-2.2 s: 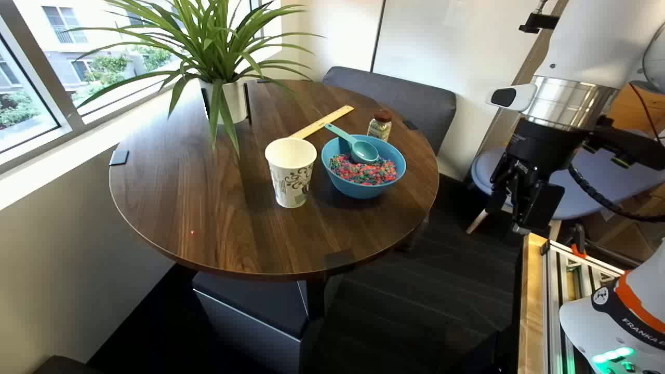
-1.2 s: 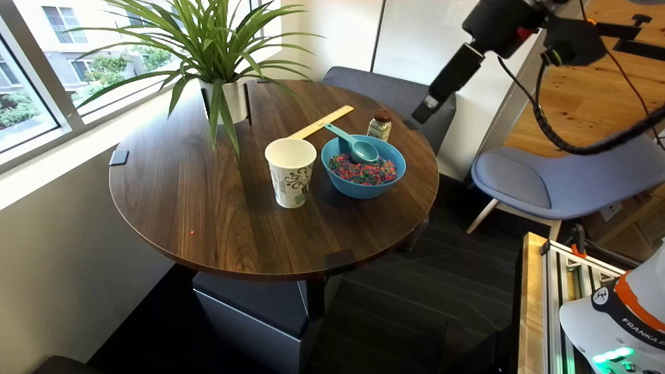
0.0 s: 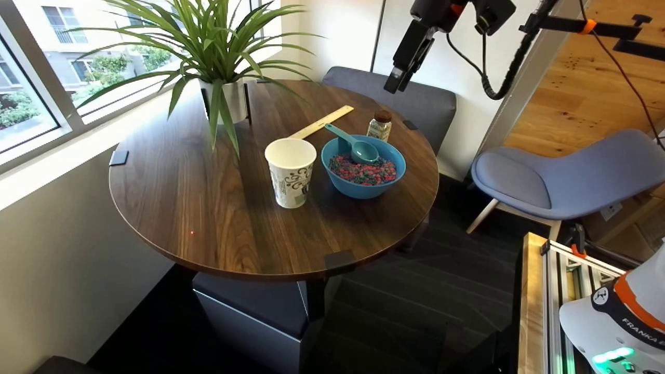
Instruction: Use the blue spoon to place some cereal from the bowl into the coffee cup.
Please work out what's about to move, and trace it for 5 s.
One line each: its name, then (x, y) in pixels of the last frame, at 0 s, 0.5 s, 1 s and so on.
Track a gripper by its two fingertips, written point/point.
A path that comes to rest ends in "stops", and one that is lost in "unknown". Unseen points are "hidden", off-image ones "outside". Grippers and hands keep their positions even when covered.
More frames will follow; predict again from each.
blue measuring spoon: (355, 144) (355, 144) (355, 144) (355, 144) (355, 144) (355, 144) (355, 145) (355, 146) (353, 143) (352, 130) (353, 111)
gripper: (397, 90)/(389, 93) (369, 96)/(356, 99) (357, 111)/(343, 114) (335, 128)/(319, 132) (340, 127)/(323, 129) (344, 128)/(329, 124) (339, 138)/(325, 133) (335, 139)/(329, 137) (327, 138)/(326, 137) (316, 116)/(315, 115) (330, 97)/(329, 96)

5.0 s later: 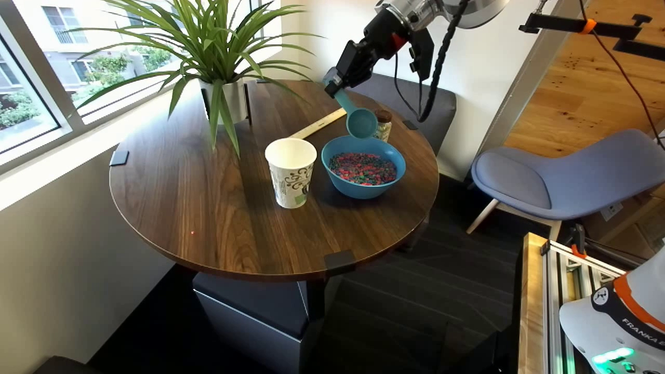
blue measuring spoon: (353, 111) (367, 110) (380, 109) (375, 115) (357, 125) (340, 135) (348, 132) (359, 127) (366, 138) (368, 133) (366, 140)
gripper: (330, 97)/(329, 96) (354, 83)/(353, 82) (374, 80)/(372, 79) (361, 103)/(359, 103) (345, 122)/(343, 122) (323, 111)/(321, 111) (324, 122)/(322, 121) (340, 95)/(339, 95) (347, 118)/(346, 118) (349, 107)/(347, 107) (343, 126)/(341, 126)

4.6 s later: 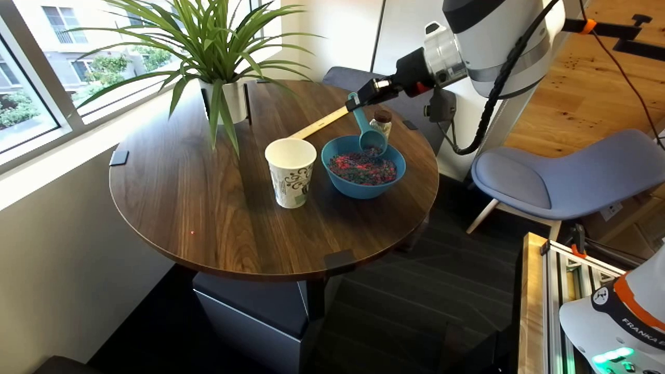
blue measuring spoon: (368, 131) (366, 142) (363, 153) (362, 158) (363, 140) (364, 122) (354, 114) (340, 108) (326, 103) (303, 110) (289, 114)
gripper: (348, 108)/(347, 108) (341, 129)/(339, 129) (336, 141)/(335, 141) (335, 149)/(334, 148) (342, 136)/(340, 134) (336, 111)/(335, 109) (315, 91)/(314, 88) (310, 85)/(309, 82) (298, 84)/(296, 80) (276, 90)/(274, 87) (260, 90)/(258, 88)

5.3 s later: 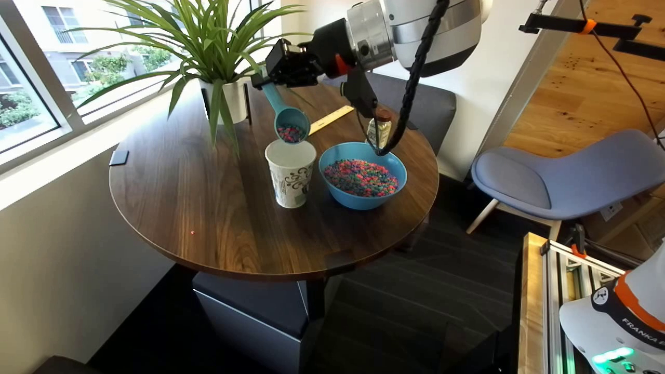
blue measuring spoon: (285, 114) (280, 112) (273, 109) (268, 104) (272, 106) (286, 107) (313, 107) (342, 116) (359, 131) (359, 149) (359, 161)
gripper: (255, 85)/(253, 84) (247, 81)/(244, 81) (234, 82)/(232, 83) (224, 68)/(222, 70) (232, 73)/(230, 75) (251, 78)/(249, 79) (289, 73)/(287, 72) (325, 90)/(323, 88) (339, 120)/(338, 118) (350, 138)/(338, 128) (356, 129)/(338, 112)

